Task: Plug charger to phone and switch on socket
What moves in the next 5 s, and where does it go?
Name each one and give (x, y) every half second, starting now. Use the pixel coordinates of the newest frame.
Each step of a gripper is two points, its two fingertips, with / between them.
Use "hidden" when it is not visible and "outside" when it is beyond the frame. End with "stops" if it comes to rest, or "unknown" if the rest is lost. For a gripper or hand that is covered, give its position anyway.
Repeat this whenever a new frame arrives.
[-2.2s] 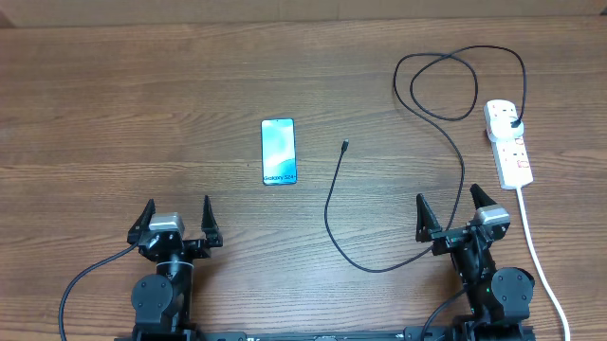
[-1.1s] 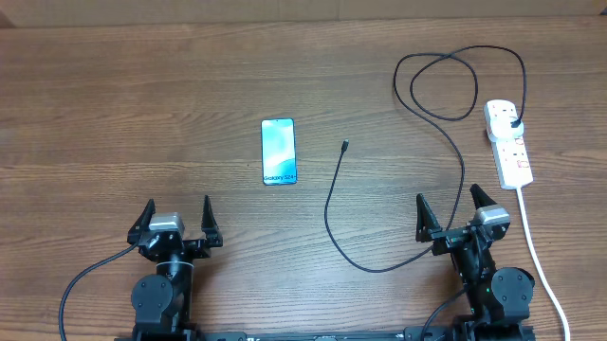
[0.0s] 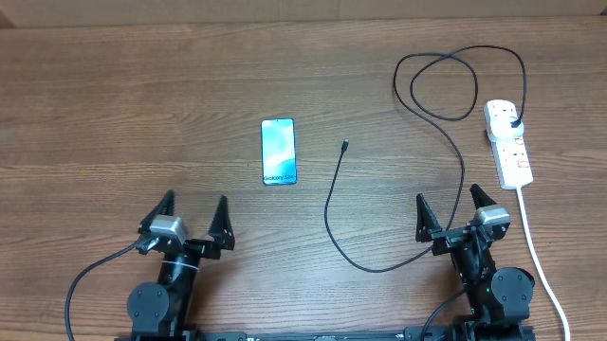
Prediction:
robot's left gripper: (173, 193)/(222, 196) (178, 182)/(231, 204) (213, 147)/(259, 149) (226, 158)/(278, 149) (247, 147)/(293, 139) (256, 155)/(298, 150) (258, 146)/(300, 141) (259, 146)/(300, 141) (256, 152)/(296, 147) (258, 153)/(298, 147) (260, 156)/(301, 152)

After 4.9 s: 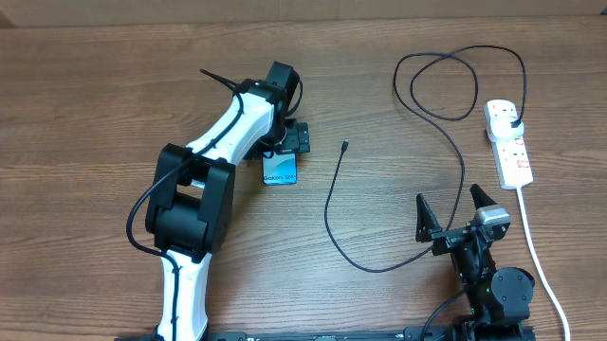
blue-screen Galaxy phone: (279, 152) (279, 152) (279, 152) (279, 152) (279, 152) (279, 152) (279, 152) (287, 165) (297, 182) (302, 162) (300, 136)
robot's left gripper: (260, 156)/(300, 151) (259, 156)/(299, 152) (259, 157)/(299, 154) (261, 158)/(301, 155) (259, 160)/(299, 156) (259, 159)/(299, 156) (262, 159)/(296, 157) (261, 166)/(295, 164) (282, 191)/(315, 183) (295, 174)/(314, 144) (297, 149)/(303, 112)
robot's right gripper: (422, 196)/(471, 186) (422, 196)/(471, 186) (422, 196)/(471, 186) (422, 196)/(471, 186) (422, 196)/(471, 186) (422, 196)/(471, 186) (422, 196)/(471, 186) (422, 196)/(471, 186) (422, 196)/(471, 186) (422, 196)/(471, 186) (412, 201)/(459, 184)

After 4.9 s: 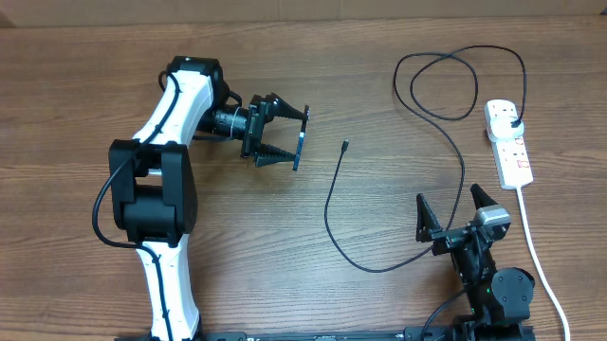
blue-screen Galaxy phone: (301, 138) (295, 126) (289, 121) (288, 120) (288, 120) hidden hidden hidden hidden hidden hidden
robot's left gripper: (298, 153)/(305, 115) (295, 141)/(298, 102) (291, 136)/(291, 97) stops
robot's right gripper: (422, 195)/(472, 185) (388, 267)/(406, 214) (397, 196)/(431, 182) (333, 190)/(387, 177) (275, 141)/(326, 134) (269, 137)/(312, 132) (275, 131)/(303, 128) (280, 135)/(299, 132) (282, 134)/(296, 133) (285, 134)/(294, 133) (288, 134)/(292, 134)

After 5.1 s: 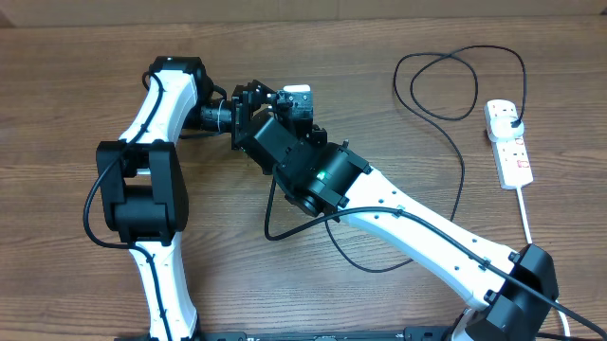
blue-screen Galaxy phone: hidden hidden hidden (300, 128) (297, 127) (299, 125) (304, 122) (301, 122) (297, 122) (293, 120) (265, 103)
robot's left gripper: (290, 139)/(292, 100) (289, 142)/(291, 94) (289, 136)/(291, 98) (290, 130)/(290, 98) (296, 131)/(296, 96) (296, 129)/(297, 97) (297, 128)/(297, 99) (297, 125)/(297, 103) (297, 117)/(297, 110) (297, 114)/(297, 113) (264, 113)/(264, 113)
robot's right gripper: (288, 134)/(292, 134) (292, 133)/(292, 133) (310, 116)/(310, 116) (305, 132)/(305, 132) (298, 131)/(298, 131) (304, 128)/(304, 128) (305, 126)/(305, 126) (302, 127)/(302, 127) (299, 125)/(299, 126) (307, 103)/(329, 142) (350, 127)/(392, 141)

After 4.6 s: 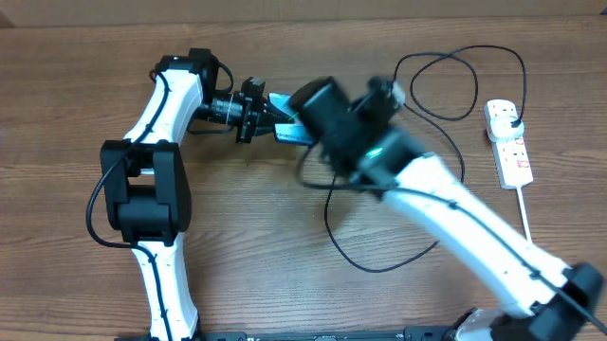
blue-screen Galaxy phone: (292, 119) (256, 97) (246, 94) (246, 95) (252, 84) (265, 62) (279, 40) (267, 64) (238, 83) (221, 91) (216, 93)
black charger cable: (429, 138) (429, 138) (429, 138) (429, 138) (427, 137) (422, 133) (417, 130) (416, 131) (415, 134) stops
robot's left gripper: (291, 122)/(292, 121) (249, 101)/(250, 101) (246, 105)/(246, 105) (246, 105)/(246, 105) (245, 105)/(246, 105) (269, 33)/(270, 33) (281, 41)/(281, 41) (299, 58)/(299, 58) (239, 95)/(239, 95) (217, 101)/(218, 101) (217, 102)/(218, 102)
robot's right gripper: (324, 91)/(358, 124) (341, 151)/(378, 161) (339, 154)/(359, 158) (344, 153)/(351, 154) (345, 153)/(345, 153) (331, 119)/(331, 119) (302, 129)/(302, 129) (305, 133)/(305, 133) (296, 160)/(331, 158) (288, 189)/(308, 186) (302, 209)/(302, 209)

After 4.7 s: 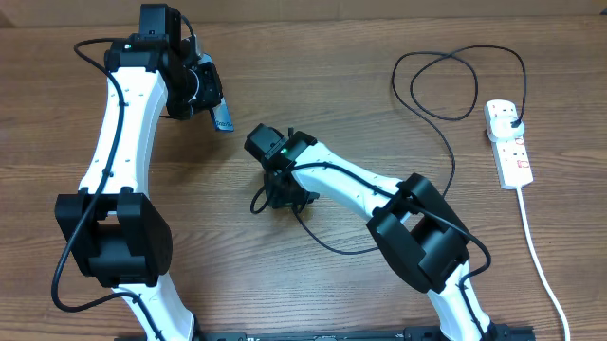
blue-screen Galaxy phone: (216, 93) (216, 93) (216, 93) (216, 93) (216, 93) (216, 93) (216, 93) (216, 93) (216, 93) (238, 68) (268, 48)
black charger cable: (415, 134) (419, 139) (423, 144) (426, 147) (426, 147) (426, 147) (426, 147) (426, 147) (426, 147) (426, 146) (420, 138)
robot's left gripper: (217, 102)/(218, 101) (217, 102)/(218, 102) (217, 102)/(218, 102) (217, 101)/(218, 101) (217, 102)/(218, 101) (217, 101)/(218, 101) (217, 101)/(218, 101) (217, 101)/(218, 101) (217, 101)/(218, 101) (243, 77)/(244, 77) (277, 48)/(277, 48)
robot's right gripper: (283, 200)/(298, 197) (325, 235)/(325, 235) (313, 254)/(356, 243) (303, 175)/(337, 176) (311, 187)/(331, 186) (317, 187)/(327, 187) (318, 186)/(323, 186) (318, 187)/(322, 187) (320, 188)/(321, 188) (318, 187)/(318, 187) (306, 155)/(306, 155)

